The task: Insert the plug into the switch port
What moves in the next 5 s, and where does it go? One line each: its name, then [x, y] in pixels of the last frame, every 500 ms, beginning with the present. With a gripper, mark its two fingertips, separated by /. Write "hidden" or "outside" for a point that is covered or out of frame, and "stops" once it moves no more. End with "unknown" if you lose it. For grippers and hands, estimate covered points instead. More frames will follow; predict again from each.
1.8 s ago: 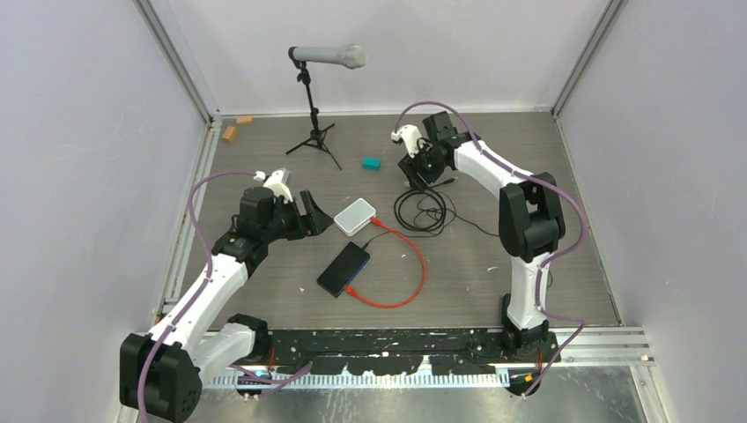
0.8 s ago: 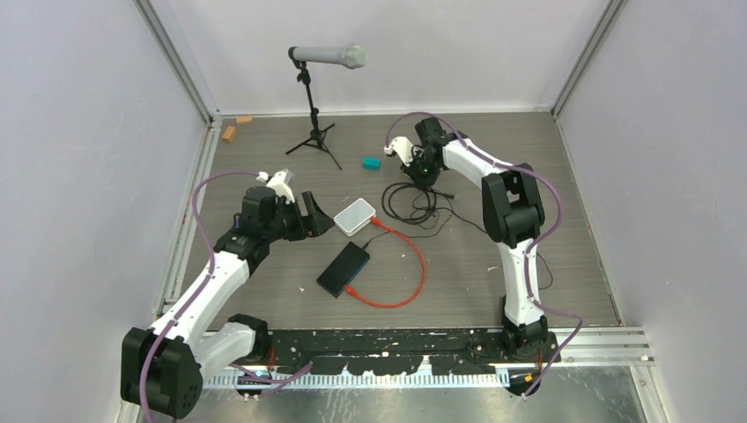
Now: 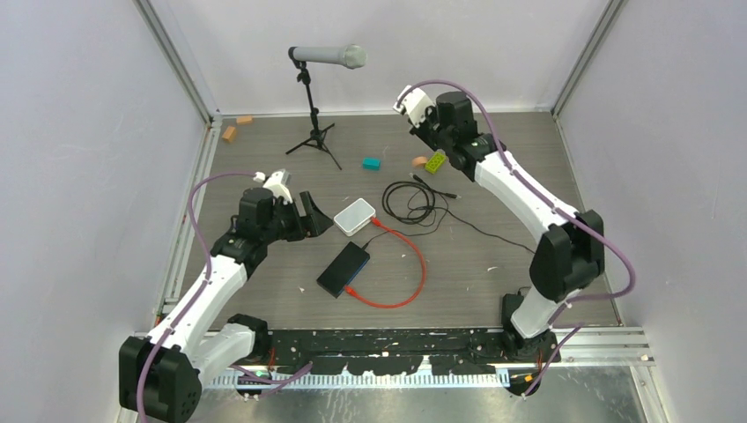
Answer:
black network cable with plugs: [412, 201] [412, 201] [412, 201] [412, 201] [412, 200] [413, 176] [412, 161] [398, 185] [403, 277] [416, 271] [416, 271]
robot's right gripper: [426, 128]/[426, 128] [422, 170]/[436, 154] [413, 181]/[428, 166] [413, 192]/[426, 178] [420, 186]/[420, 186] [420, 150]/[420, 150] [430, 114]/[430, 114] [427, 132]/[427, 132] [421, 229]/[421, 229] [450, 223]/[450, 223] [416, 241]/[416, 241]

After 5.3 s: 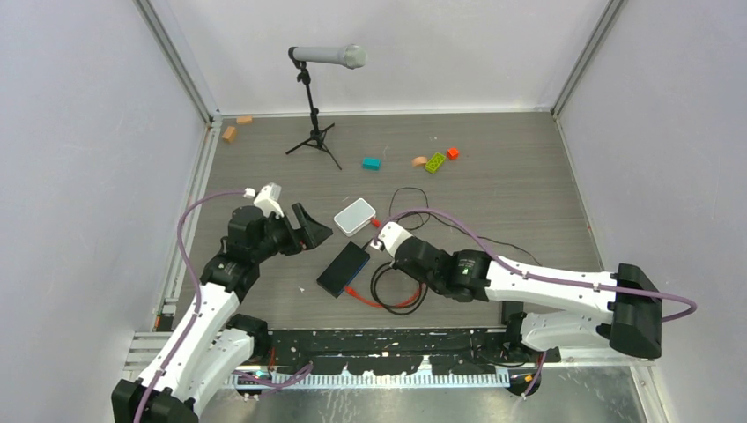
black network cable with plugs: [399, 287] [386, 289] [384, 294] [383, 295] [380, 290] [379, 290] [377, 286] [362, 280] [350, 277] stops
robot's left gripper: [308, 235]/[330, 229] [337, 228]/[349, 231] [379, 235]/[386, 247] [397, 237]/[403, 248] [405, 247]/[408, 254] [398, 237]/[399, 238] [380, 223]/[382, 223] [357, 214]/[359, 215] [345, 216]/[347, 218] stops
robot's right gripper: [412, 255]/[412, 255] [404, 262]/[404, 262] [405, 260]/[405, 260] [405, 263]/[405, 263] [404, 261]/[404, 261] [401, 261]/[413, 246] [403, 258]/[417, 246] [400, 282]/[418, 268] [379, 299]/[393, 287] [377, 298]/[389, 287] [375, 309]/[384, 299]

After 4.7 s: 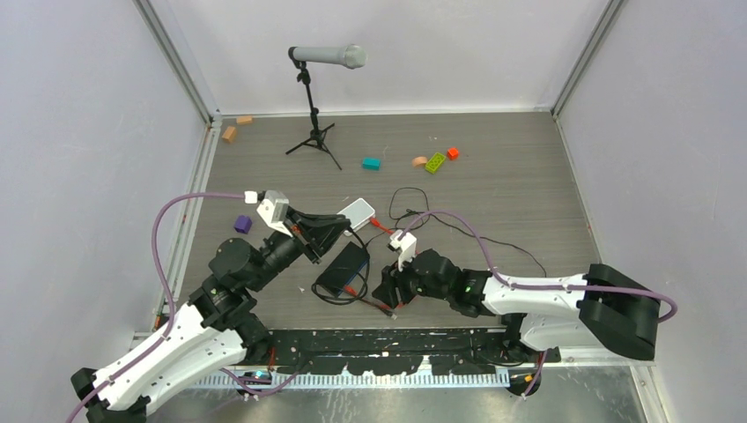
black network cable with plugs: [349, 277] [348, 270] [346, 262] [354, 244] [362, 223] [363, 207] [370, 200] [364, 194] [419, 221] [416, 278] [417, 301]
robot's left gripper: [347, 217]/[349, 218] [348, 217]/[350, 219] [343, 217]/[345, 218] [280, 199]/[283, 201] [247, 205]/[249, 208] [209, 203]/[212, 204] [190, 209]/[193, 208] [164, 213]/[167, 212] [289, 217]/[292, 217] [333, 225]/[336, 225] [353, 228]/[355, 230]
robot's right gripper: [374, 294]/[385, 283] [373, 307]/[378, 301] [377, 296]/[379, 295] [406, 270]/[408, 269] [455, 236]/[457, 236] [503, 207]/[506, 208] [534, 194]/[536, 196] [554, 190]/[556, 192] [552, 193]/[564, 203] [532, 181]/[551, 195] [417, 229]/[432, 218]

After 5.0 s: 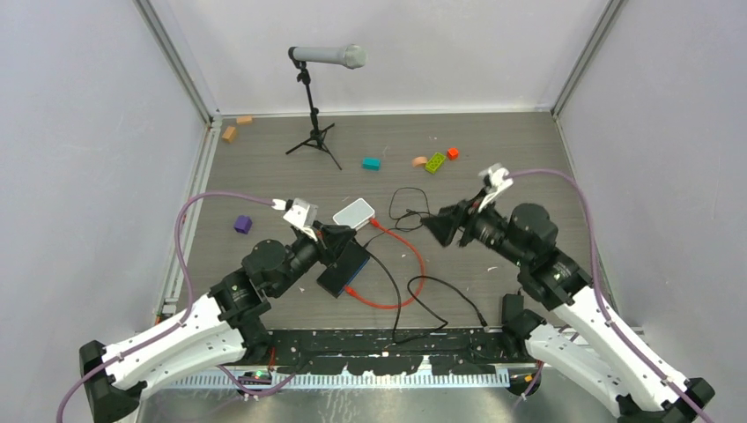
black network cable with plugs: [417, 300] [416, 313] [410, 320] [406, 310] [437, 239] [434, 244] [416, 279] [408, 290] [408, 297] [408, 323] [406, 334]
robot's left gripper: [351, 227]/[353, 228] [372, 242]/[373, 244] [379, 247]/[380, 250] [372, 232]/[383, 251] [347, 219]/[367, 233] [347, 246]/[367, 252] [364, 250]/[379, 258] [377, 252]/[389, 262] [372, 247]/[381, 268] [379, 262]/[379, 296] [389, 271]/[385, 297]
robot's right gripper: [423, 219]/[439, 209] [387, 262]/[392, 244] [375, 262]/[377, 245] [384, 245]/[384, 245] [468, 155]/[469, 154] [418, 245]/[419, 244] [399, 257]/[399, 256] [397, 260]/[397, 258] [398, 263]/[399, 262] [397, 289]/[397, 287] [392, 300]/[392, 298]

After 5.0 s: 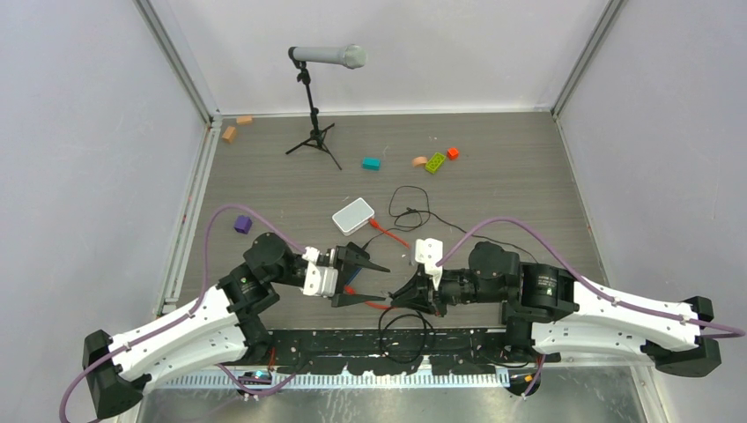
black network cable with plugs: [406, 334] [406, 335] [408, 338] [415, 314] [412, 271] [397, 251] [397, 250] [398, 246] [398, 234] [400, 243] [406, 253]
robot's left gripper: [389, 272]/[385, 298] [388, 285]/[385, 300] [388, 296]/[387, 298] [390, 258]/[391, 260] [364, 196]/[365, 196] [324, 207]/[326, 206] [323, 208]/[325, 207] [322, 210]/[324, 210] [326, 207]/[328, 207] [327, 203]/[329, 202] [349, 212]/[350, 211]
robot's right gripper: [392, 300]/[392, 299] [392, 300]/[392, 299] [391, 301]/[391, 298] [407, 264]/[416, 246] [406, 239]/[420, 222] [396, 241]/[411, 226] [372, 264]/[400, 252] [388, 267]/[404, 263] [397, 235]/[399, 235] [397, 258]/[399, 258] [437, 250]/[458, 252]

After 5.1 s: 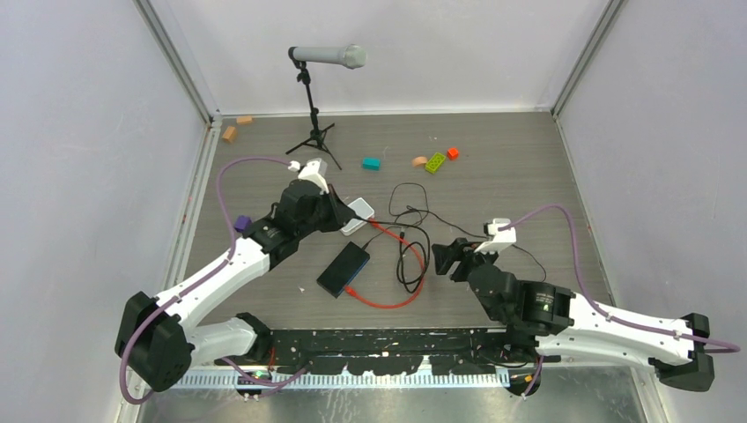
black network cable with plugs: [407, 255] [409, 269] [410, 290] [412, 300] [411, 303] [412, 304] [412, 304] [412, 302] [414, 300] [420, 306] [412, 330]
robot's left gripper: [350, 212]/[352, 212] [367, 214]/[368, 214] [371, 226]/[371, 227] [373, 234]/[374, 234] [374, 238]/[374, 238] [375, 239]/[375, 240] [375, 239]/[375, 239] [375, 238]/[375, 239] [370, 220]/[377, 226] [363, 203]/[375, 216] [379, 222]/[382, 243]
robot's right gripper: [433, 247]/[456, 246] [384, 267]/[400, 244] [382, 263]/[394, 238] [378, 260]/[385, 242] [379, 250]/[384, 239] [377, 247]/[380, 239] [376, 249]/[382, 235] [380, 244]/[382, 240] [391, 238]/[391, 237] [392, 248]/[393, 247] [372, 264]/[373, 262]

